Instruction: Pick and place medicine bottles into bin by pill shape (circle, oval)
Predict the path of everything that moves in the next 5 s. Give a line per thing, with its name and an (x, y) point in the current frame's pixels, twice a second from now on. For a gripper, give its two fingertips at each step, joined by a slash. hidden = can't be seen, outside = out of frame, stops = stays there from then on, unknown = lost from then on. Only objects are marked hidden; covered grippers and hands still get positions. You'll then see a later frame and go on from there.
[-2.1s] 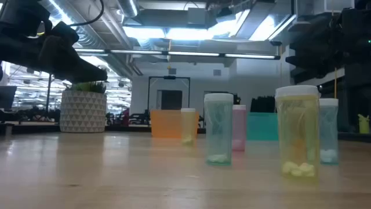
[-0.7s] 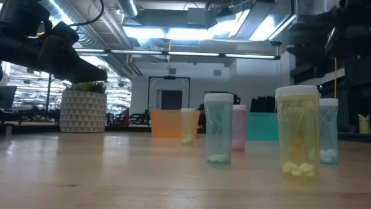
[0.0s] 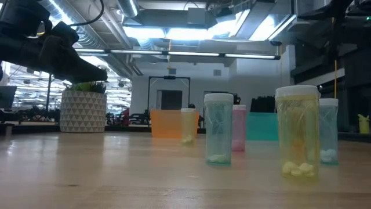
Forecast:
robot's left gripper: (108, 79)/(106, 76) (108, 79)/(107, 76) (112, 57)/(112, 49) (110, 32)/(108, 18) (128, 18)/(127, 4) (154, 3)/outside (161, 31)/(167, 24) (169, 37)/(173, 29) (175, 68)/(176, 63) (174, 87)/(174, 83) (177, 125)/(175, 125)
robot's right gripper: (300, 16)/(298, 37) (301, 12)/(297, 34) outside/(287, 1) outside/(274, 13) (249, 20)/(257, 36) (250, 23)/(258, 38) (261, 38)/(270, 50) (285, 56)/(296, 67) stops

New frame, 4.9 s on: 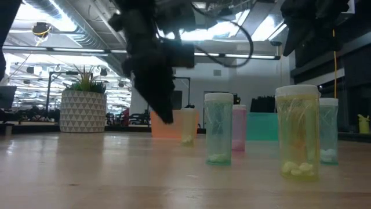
small yellow pill bottle: (188, 127) (188, 127) (189, 114) (190, 76) (177, 110) hidden hidden hidden hidden hidden hidden
robot's left gripper: (170, 123)/(168, 123) (190, 120)/(190, 120) (190, 113)/(190, 112) (179, 78)/(181, 77) (178, 107)/(180, 107) (180, 115)/(182, 115) (178, 117)/(180, 118) (177, 117)/(181, 118) (187, 100)/(192, 101) (188, 74)/(192, 68) (184, 71)/(182, 63)
robot's right gripper: (284, 56)/(298, 67) (286, 56)/(298, 67) (286, 56)/(298, 67) (285, 56)/(297, 67) (283, 56)/(296, 67) (283, 56)/(296, 67) (283, 56)/(296, 67) (283, 57)/(296, 67) (283, 57)/(296, 67) (284, 56)/(296, 67) (293, 56)/(301, 67)

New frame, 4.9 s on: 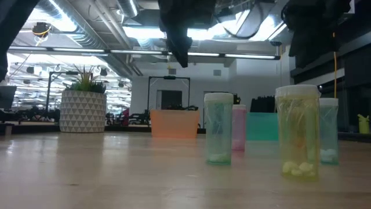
pink pill bottle: (237, 128) (237, 128) (242, 127) (243, 128) (243, 128) (243, 128) (243, 128) (243, 128) (236, 75) (188, 60) (165, 91)
robot's left gripper: (183, 67)/(183, 58) (202, 102)/(206, 99) (218, 119)/(226, 119) (231, 114)/(240, 111) (238, 111)/(248, 107) (237, 113)/(246, 110) (238, 117)/(247, 116) (240, 119)/(249, 118) (242, 67)/(248, 63) (185, 44)/(187, 42) (165, 93)/(166, 93)
robot's right gripper: (291, 57)/(300, 68) (302, 39)/(307, 54) (309, 29)/(312, 46) (309, 29)/(312, 46) (309, 29)/(312, 46) (308, 29)/(312, 46) (308, 29)/(311, 46) (309, 30)/(312, 47) (310, 31)/(313, 48) (308, 31)/(314, 48) (302, 35)/(312, 50)

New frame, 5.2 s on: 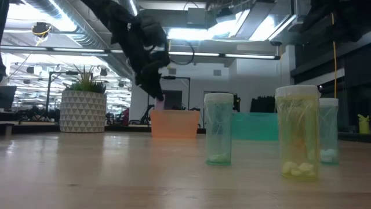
robot's left gripper: (160, 101)/(162, 100) (171, 110)/(173, 109) (169, 116)/(171, 116) (169, 117)/(172, 116) (169, 115)/(172, 115) (178, 71)/(182, 68) (181, 2)/outside outside outside outside outside
robot's right gripper: (300, 34)/(311, 49) (299, 34)/(310, 49) (299, 34)/(310, 49) (298, 35)/(310, 49) (299, 34)/(310, 49) (300, 34)/(310, 49) (300, 32)/(307, 46) (280, 5)/(285, 28) (272, 3)/(275, 28) (274, 5)/(276, 28) (273, 8)/(274, 28)

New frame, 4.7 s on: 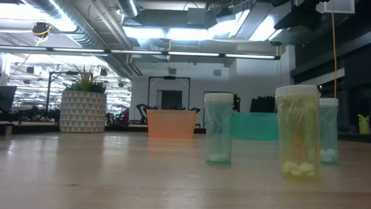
green pill bottle: (219, 129) (219, 129) (219, 129) (219, 129) (219, 129) (219, 129) (219, 129) (219, 129) (219, 129) (219, 129) (216, 115)
robot's left gripper: outside outside outside (187, 26)/(190, 20) (206, 15)/(210, 9) (196, 26)/(195, 20) (176, 105)/(171, 104) (194, 115)/(187, 112) (204, 116)/(196, 114) (226, 118)/(222, 118) (229, 114)/(228, 115)
robot's right gripper: (274, 5)/(275, 28) (273, 9)/(274, 29) (279, 15)/(279, 34) (288, 20)/(280, 40) (298, 25)/(288, 45) (302, 13)/(294, 40) (295, 13)/(289, 38) (296, 14)/(288, 38) (295, 17)/(287, 39) (296, 18)/(289, 40) (297, 19)/(289, 40)

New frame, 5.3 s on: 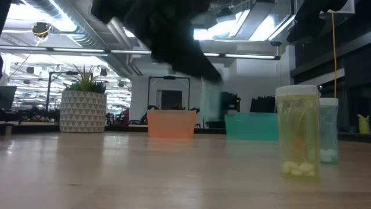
green pill bottle: (212, 96) (184, 64) (188, 109) hidden hidden hidden hidden hidden hidden hidden hidden
robot's left gripper: (218, 83)/(217, 81) (187, 61)/(188, 60) (191, 101)/(192, 102) (188, 111)/(189, 112) (187, 116)/(188, 117) (189, 116)/(190, 117) (188, 116)/(190, 117) (196, 76)/(199, 74) (200, 19)/(198, 4) (222, 103)/(221, 100) (255, 84)/(259, 68)
robot's right gripper: (297, 19)/(289, 40) (287, 23)/(283, 41) (286, 25)/(282, 41) (286, 25)/(282, 42) (286, 25)/(282, 41) (287, 25)/(282, 42) (287, 26)/(282, 42) (287, 26)/(283, 42) (291, 26)/(287, 44) (294, 25)/(289, 44) (300, 23)/(293, 44)

